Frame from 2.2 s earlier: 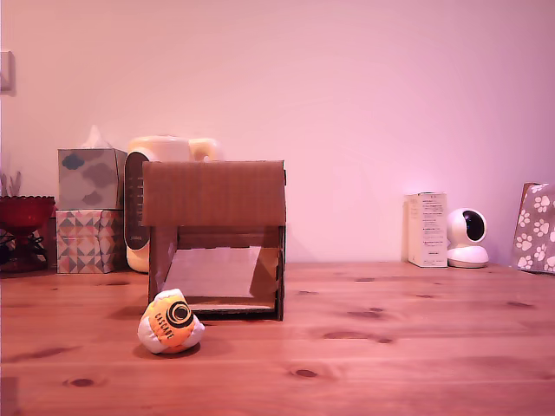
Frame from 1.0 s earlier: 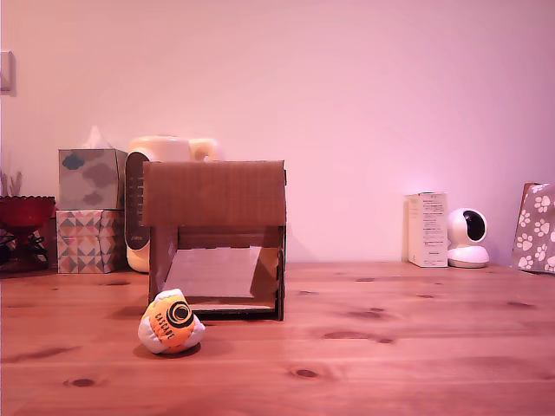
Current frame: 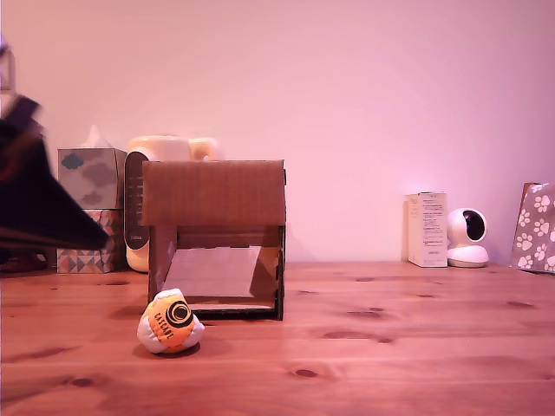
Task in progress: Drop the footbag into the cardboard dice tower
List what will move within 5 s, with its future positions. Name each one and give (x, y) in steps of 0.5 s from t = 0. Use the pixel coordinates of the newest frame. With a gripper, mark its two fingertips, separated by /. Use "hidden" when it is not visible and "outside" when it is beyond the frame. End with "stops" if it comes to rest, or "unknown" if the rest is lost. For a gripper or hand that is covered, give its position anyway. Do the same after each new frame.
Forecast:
orange and white footbag: (171, 323) (171, 323) (171, 323) (172, 319) (169, 297) (159, 153) (183, 94) (227, 111) (223, 137) (212, 265) (201, 302)
gripper: (105, 234)/(105, 234) (119, 257)/(164, 244) (134, 301)/(186, 295) (164, 327)/(200, 326) (182, 310)/(189, 309) (171, 165)/(177, 162) (192, 42)/(198, 39) (235, 110)/(241, 108) (232, 139)/(237, 138) (210, 142)/(247, 131) (200, 74)/(204, 71)

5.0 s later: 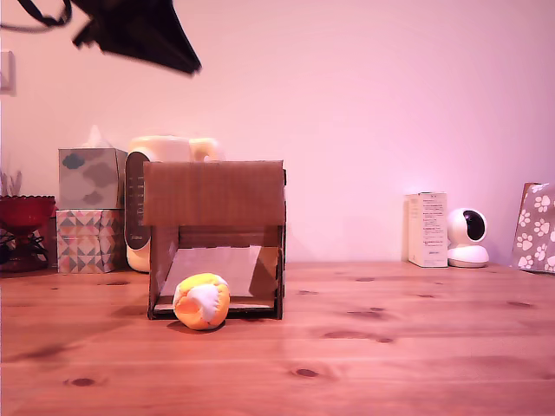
orange and white footbag: (201, 302) (201, 302) (201, 302) (201, 302) (201, 302) (201, 302) (201, 302) (201, 302) (201, 302) (201, 302) (208, 290)
gripper: (200, 74)/(204, 71) (157, 69)/(157, 68) (103, 162)/(104, 162) (93, 215)/(94, 215) (152, 252)/(153, 252) (158, 270)/(204, 257) (152, 279)/(211, 273) (165, 289)/(225, 286) (179, 307)/(238, 306) (196, 310)/(221, 311) (210, 306)/(227, 307)

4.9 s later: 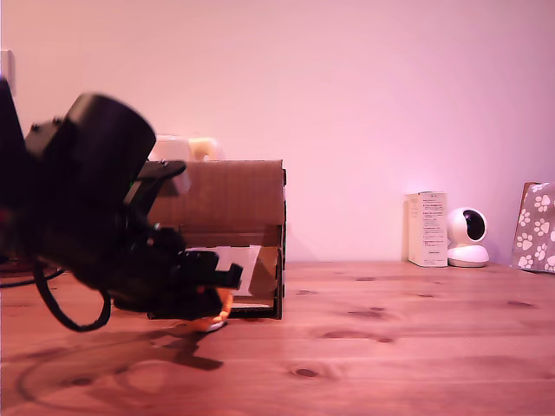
orange and white footbag: (206, 302) (220, 244) (199, 132) (189, 52) (205, 83) (208, 169) (196, 274) (180, 306) stops
gripper: (206, 309)/(223, 310) (222, 257)/(239, 258) (204, 136)/(220, 131) (183, 74)/(198, 69) (207, 108)/(220, 104) (225, 113)/(237, 109) (212, 145)/(244, 136) (205, 80)/(210, 78) (170, 96)/(170, 96) (123, 183)/(123, 183) (105, 233)/(106, 233)

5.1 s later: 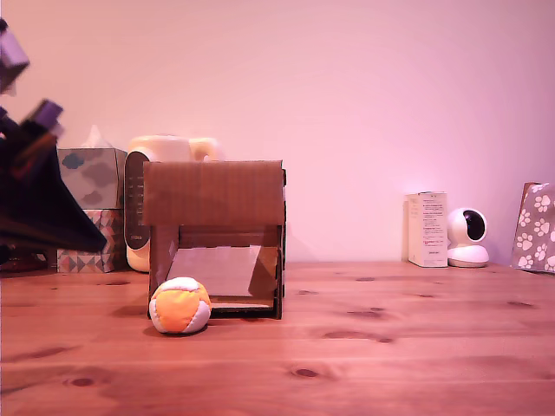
orange and white footbag: (180, 306) (180, 306) (180, 306) (180, 306) (180, 305) (164, 272) (153, 184) (171, 71) (203, 74) (222, 140) (193, 300)
gripper: (106, 240)/(106, 240) (118, 268)/(153, 255) (140, 283)/(195, 275) (156, 294)/(212, 289) (176, 311)/(199, 309) (174, 293)/(187, 291) (157, 205)/(169, 201) (173, 58)/(184, 51) (224, 82)/(234, 78) (226, 146)/(237, 144) (211, 138)/(247, 128)

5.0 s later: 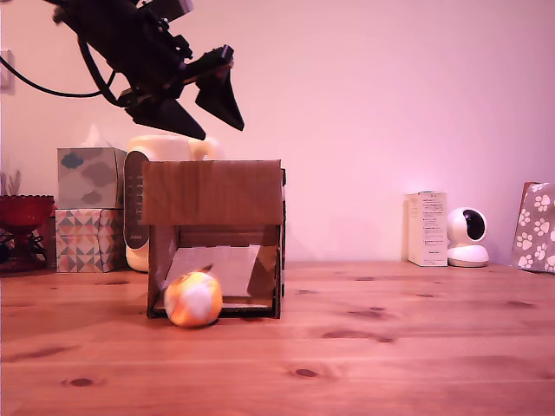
gripper: (211, 138)/(247, 128) (225, 126)/(228, 125) (209, 108)/(209, 108) (157, 144)/(157, 144) (131, 191)/(131, 191) (134, 186)/(149, 178) (138, 243)/(193, 224) (151, 285)/(207, 276) (155, 308)/(211, 302) (174, 312)/(199, 310) (190, 308)/(198, 306)

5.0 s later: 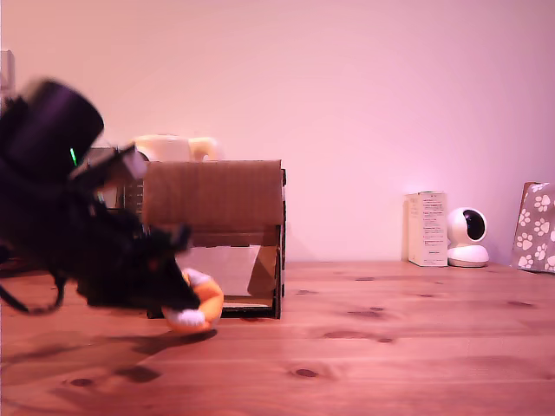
orange and white footbag: (192, 302) (187, 186) (182, 64) (222, 88) (232, 131) (221, 232) (217, 305) stops
gripper: (190, 308)/(198, 306) (174, 194)/(181, 191) (183, 66)/(190, 62) (230, 91)/(236, 88) (226, 137)/(232, 135) (217, 163)/(247, 151) (216, 90)/(219, 88) (176, 113)/(176, 112) (118, 152)/(118, 152) (121, 207)/(121, 207) (129, 207)/(157, 191)

